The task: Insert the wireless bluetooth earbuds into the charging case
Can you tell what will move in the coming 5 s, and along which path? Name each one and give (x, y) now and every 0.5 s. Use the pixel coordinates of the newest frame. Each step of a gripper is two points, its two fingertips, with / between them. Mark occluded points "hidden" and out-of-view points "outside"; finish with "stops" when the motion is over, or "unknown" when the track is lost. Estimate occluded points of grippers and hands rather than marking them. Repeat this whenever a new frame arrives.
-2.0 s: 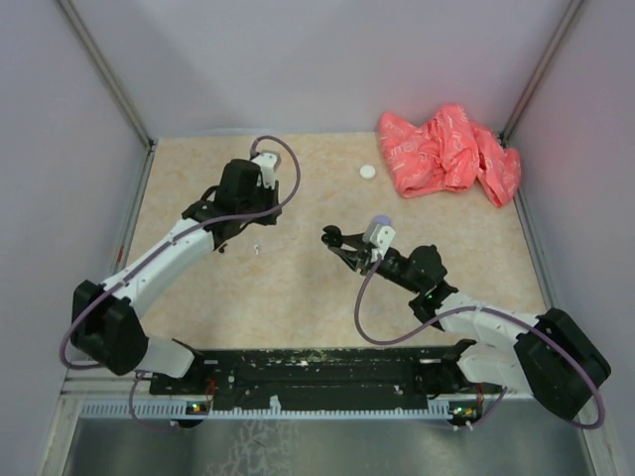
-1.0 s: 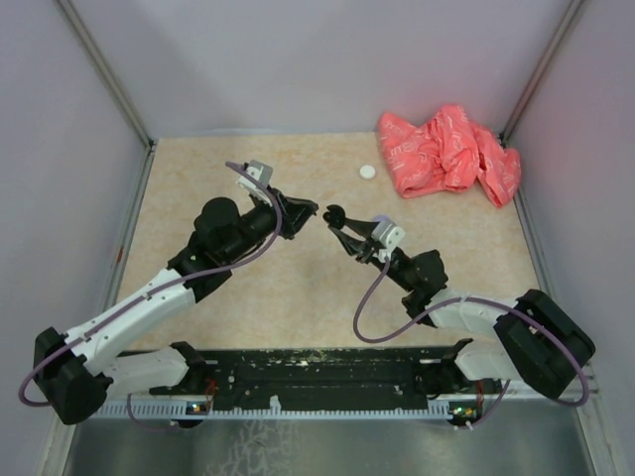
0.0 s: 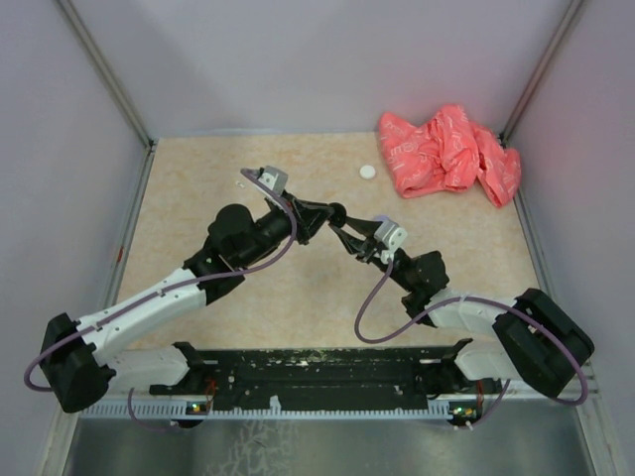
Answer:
black charging case: (336, 214) (336, 214) (336, 214) (337, 214) (340, 216) (342, 221) (345, 225) stops
robot's left gripper: (330, 206)/(333, 208) (330, 206)/(333, 208) (330, 209)/(338, 214) (319, 212)/(337, 223) (300, 212)/(324, 221) (247, 229)/(272, 227) (218, 244)/(241, 237) (223, 238)/(244, 231) (225, 242)/(245, 236) (227, 259)/(246, 255) (215, 257)/(234, 253)
robot's right gripper: (330, 221)/(336, 214) (330, 221)/(336, 214) (330, 221)/(336, 215) (332, 220)/(338, 214) (335, 223)/(340, 217) (339, 232)/(345, 226) (342, 235)/(347, 229) stops

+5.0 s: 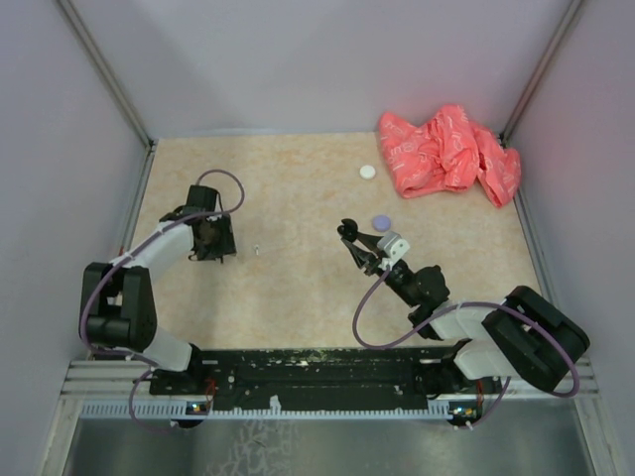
black charging case: (347, 229) (347, 229) (347, 229) (345, 229) (339, 228) (332, 227) (326, 225) stops
black earbud: hidden hidden hidden hidden hidden (274, 219) (303, 221) (316, 222) hidden hidden hidden
robot's left gripper: (216, 257)/(234, 253) (214, 254)/(227, 252) (219, 256)/(225, 255) (228, 256)/(231, 256) (245, 225)/(248, 225) (273, 207)/(276, 208) (304, 215)/(306, 217) (323, 217)/(325, 220) stops
robot's right gripper: (343, 236)/(349, 230) (343, 236)/(349, 230) (343, 237)/(349, 231) (344, 236)/(349, 230) (340, 237)/(345, 231) (326, 234)/(331, 228) (320, 232)/(325, 225) stops

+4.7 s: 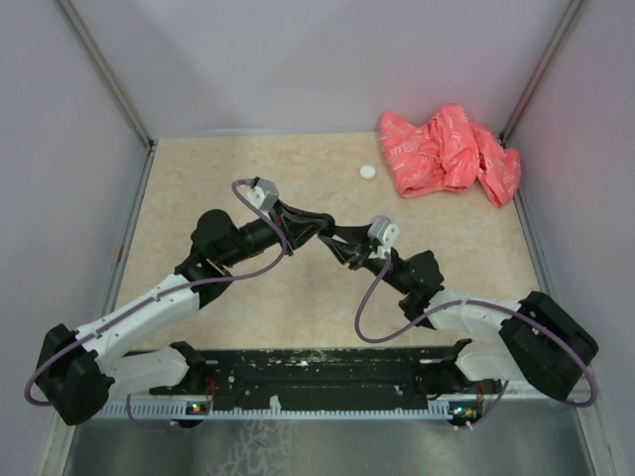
black charging case: (325, 225) (325, 225) (325, 225) (325, 225) (324, 226) (323, 227) (322, 229) (321, 231) (321, 233) stops
robot's left gripper: (325, 219)/(327, 221) (325, 221)/(327, 224) (324, 221)/(327, 225) (320, 217)/(326, 225) (313, 213)/(326, 226) (314, 214)/(327, 223) (317, 223)/(329, 229) (317, 227)/(327, 233) (319, 229)/(328, 236) (319, 229)/(328, 238) (319, 228)/(330, 242)
robot's right gripper: (319, 232)/(324, 225) (320, 232)/(325, 225) (320, 233)/(324, 226) (320, 233)/(324, 226) (320, 233)/(325, 226) (319, 234)/(324, 227) (318, 239)/(323, 232) (318, 239)/(322, 233) (317, 241)/(321, 234) (315, 243)/(318, 235) (311, 243)/(315, 236)

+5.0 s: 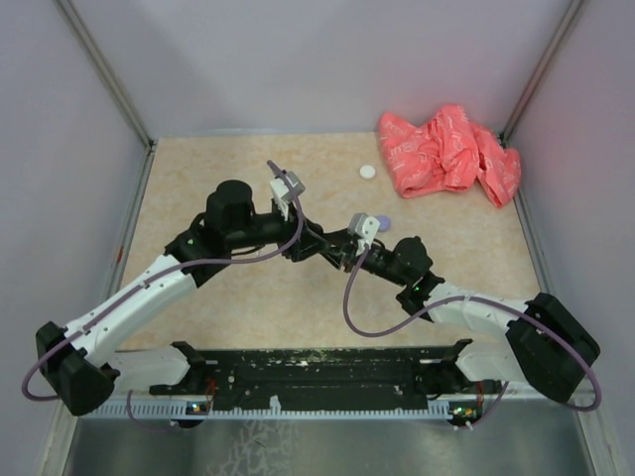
black charging case: (316, 234) (313, 233) (311, 234) (310, 237) (312, 240) (346, 238) (388, 238) (399, 239) stops
robot's left gripper: (320, 229)/(330, 243) (314, 224)/(325, 240) (298, 221)/(308, 235) (308, 229)/(311, 244) (300, 223)/(306, 238) (243, 206)/(270, 217) (218, 216)/(251, 225) (212, 215)/(246, 223) stops
robot's right gripper: (310, 243)/(314, 236) (306, 247)/(309, 240) (309, 241)/(312, 234) (307, 244)/(309, 237) (309, 245)/(311, 239) (339, 241)/(343, 240) (387, 241)/(392, 243) (394, 240)/(399, 242) (394, 234)/(412, 243) (380, 201)/(405, 203) (362, 185)/(386, 186)

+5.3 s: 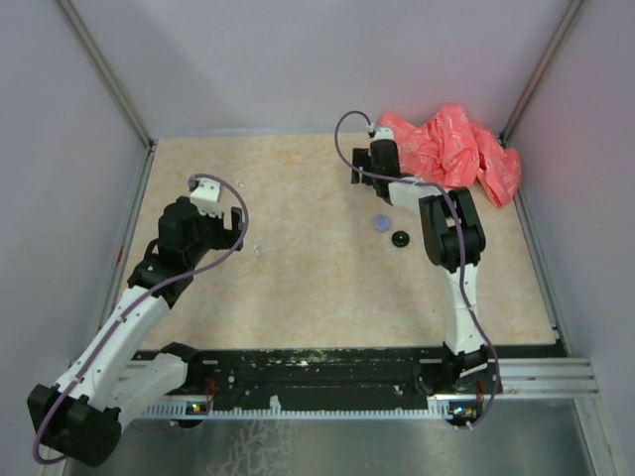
white charging case: (367, 172) (367, 172) hidden hidden hidden hidden (335, 215) (319, 225) (314, 227) (312, 228) (310, 230)
robot's left gripper: (208, 218)/(242, 224) (209, 218)/(243, 225) (209, 218)/(243, 225) (210, 218)/(243, 225) (210, 218)/(244, 225) (215, 220)/(248, 226) (237, 220)/(265, 223) (269, 222)/(285, 222) (291, 225)/(300, 225) (302, 226)/(307, 225) (306, 228)/(308, 227)
robot's right gripper: (355, 174)/(378, 173) (350, 172)/(370, 171) (342, 185)/(360, 182) (346, 184)/(364, 178) (346, 181)/(358, 175) (343, 204)/(355, 198) (330, 222)/(343, 214) (314, 232)/(327, 221) (304, 235)/(317, 221) stops

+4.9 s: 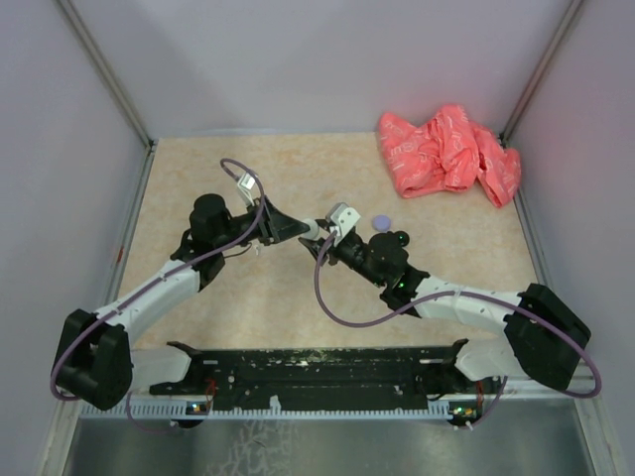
white charging case: (311, 229) (308, 233) (301, 226) (304, 237) (304, 243) (305, 247) (305, 246) (305, 246) (305, 245) (312, 243) (329, 245)
robot's left gripper: (304, 228)/(309, 227) (304, 230)/(306, 230) (299, 222)/(301, 225) (303, 235)/(304, 240) (304, 244)/(304, 249) (303, 244)/(303, 249) (303, 241)/(304, 245) (299, 234)/(302, 242) (291, 225)/(299, 236) (258, 218)/(278, 225) (241, 229)/(264, 230)
robot's right gripper: (300, 236)/(313, 222) (299, 241)/(312, 225) (305, 246)/(318, 227) (305, 251)/(309, 232) (303, 257)/(304, 249) (302, 257)/(302, 250) (303, 256)/(303, 250) (303, 257)/(303, 250) (302, 260)/(302, 253) (315, 255)/(318, 248) (329, 257)/(333, 251)

